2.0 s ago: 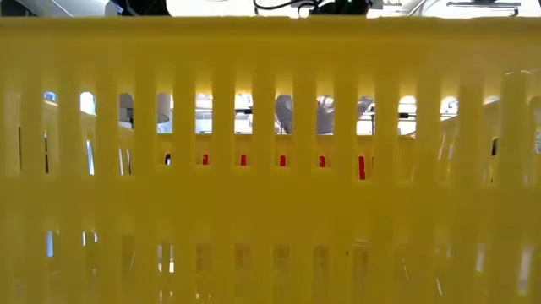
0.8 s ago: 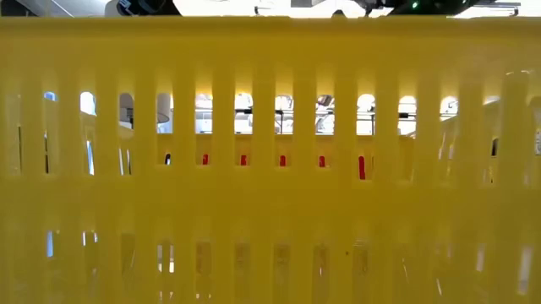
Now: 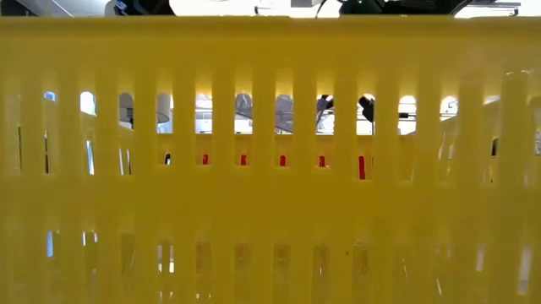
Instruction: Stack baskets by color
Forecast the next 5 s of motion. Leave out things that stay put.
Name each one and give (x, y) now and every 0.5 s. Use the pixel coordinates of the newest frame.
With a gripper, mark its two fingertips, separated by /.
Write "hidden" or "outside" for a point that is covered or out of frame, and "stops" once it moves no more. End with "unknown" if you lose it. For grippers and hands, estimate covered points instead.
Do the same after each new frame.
left gripper: (188, 66)/(171, 59) (188, 66)/(171, 59) (187, 66)/(170, 59) (185, 66)/(168, 59) (183, 66)/(166, 59) (182, 66)/(165, 59) (178, 66)/(161, 59) (172, 66)/(156, 59) stops
right gripper: (370, 125)/(382, 125) (355, 140)/(367, 140) (342, 152)/(355, 152) (342, 153)/(354, 153) (342, 154)/(353, 154) (342, 152)/(355, 152) (351, 118)/(366, 118) (363, 83)/(380, 83) (381, 86)/(397, 86) (400, 129)/(415, 130) (401, 146)/(419, 146)

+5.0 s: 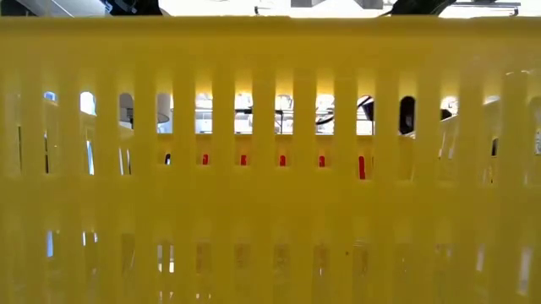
yellow plastic basket: (427, 171) (427, 171) (427, 171) (429, 153) (441, 121) (471, 103) (494, 110) (502, 123) (501, 137) (498, 147) (495, 164)
right gripper: (401, 145)/(419, 145) (403, 153)/(415, 153) (405, 154)/(412, 154) (410, 138)/(416, 138) (423, 105)/(429, 105) (450, 84)/(456, 84) (467, 90)/(473, 90) (467, 102)/(473, 102) (460, 114)/(466, 114) (457, 125)/(463, 125) (452, 141)/(459, 141)

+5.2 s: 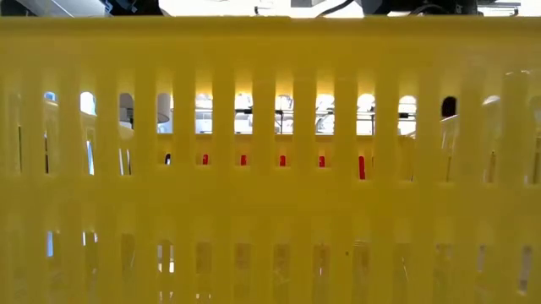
red plastic basket: (279, 179) (279, 179) (279, 179) (279, 179) (279, 179) (279, 179) (279, 179) (279, 179) (279, 179) (255, 172) (240, 146)
left gripper: (172, 66)/(156, 59) (172, 66)/(156, 59) (173, 66)/(156, 59) (184, 68)/(167, 61) (196, 72)/(176, 66) (213, 83)/(188, 78) (247, 117)/(216, 110) (240, 144)/(203, 147) (218, 160)/(199, 160) (211, 153)/(198, 153) (207, 129)/(201, 129)
right gripper: (450, 149)/(457, 149) (438, 139)/(460, 139) (406, 117)/(425, 114) (374, 95)/(391, 93) (368, 83)/(385, 83) (362, 80)/(379, 80) stops

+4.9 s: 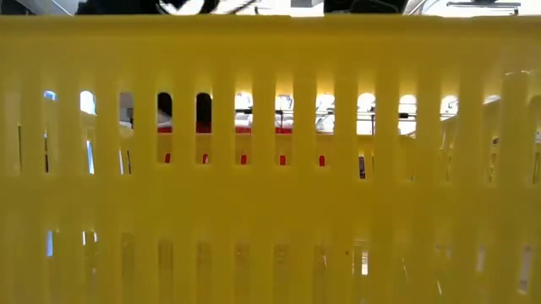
red plastic basket: (237, 166) (254, 86) (264, 88) (268, 84) (271, 73) (275, 109) (277, 139) (277, 158) (277, 174) stops
left gripper: (205, 148)/(198, 148) (218, 72)/(211, 72) (228, 75)/(221, 75) (233, 72)/(226, 72) (235, 62)/(229, 62) (241, 98)/(235, 98) (246, 127)/(238, 127) (248, 144)/(238, 144) (248, 153)/(236, 153) (237, 134)/(224, 131) (227, 114)/(211, 110)
right gripper: (359, 80)/(376, 80) (360, 80)/(377, 80) (366, 81)/(383, 81) (377, 83)/(394, 83) (381, 84)/(397, 84) (382, 84)/(398, 84) (382, 84)/(399, 84) (382, 84)/(399, 84) (382, 84)/(399, 84) (383, 81)/(400, 81) (385, 78)/(402, 78)

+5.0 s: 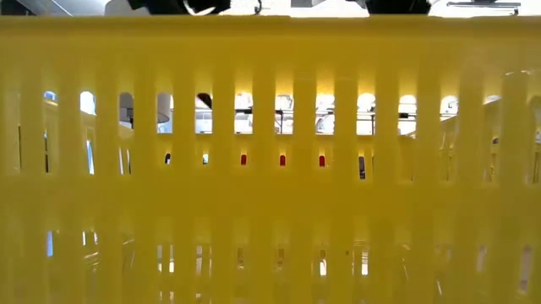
yellow plastic basket: (275, 169) (275, 169) (275, 169) (275, 169) (275, 169) (300, 173) (372, 176) (387, 114) (410, 81) (447, 88) (483, 95)
left gripper: (227, 114)/(211, 110) (193, 78)/(176, 73) (171, 69)/(159, 64) (169, 68)/(160, 66) stops
right gripper: (385, 78)/(402, 78) (357, 69)/(376, 69) (338, 59)/(363, 59) (349, 99)/(368, 95) (359, 139)/(372, 131) (375, 164)/(384, 162) (379, 177)/(386, 176) (389, 104)/(397, 102) (408, 66)/(416, 63) (439, 78)/(447, 77) (470, 90)/(478, 90)

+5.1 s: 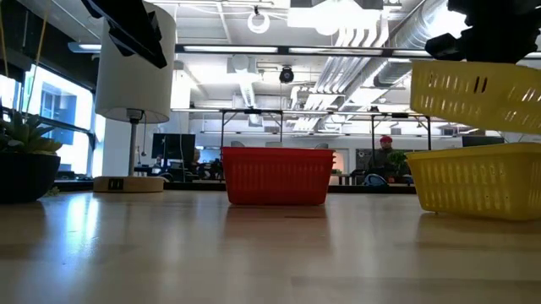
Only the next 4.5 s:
yellow plastic basket: (490, 96) (492, 118) (495, 139) (472, 155) (463, 168) (460, 174) stops
yellow plastic basket: (490, 181) (492, 181) (495, 181) (467, 181) (460, 180) stops
right gripper: (476, 93)/(484, 93) (479, 109)/(486, 109) (482, 125)/(489, 125) (455, 144)/(462, 144) (445, 144)/(455, 144) (452, 130)/(468, 128) (501, 119)/(517, 112) (539, 106)/(539, 100) outside outside

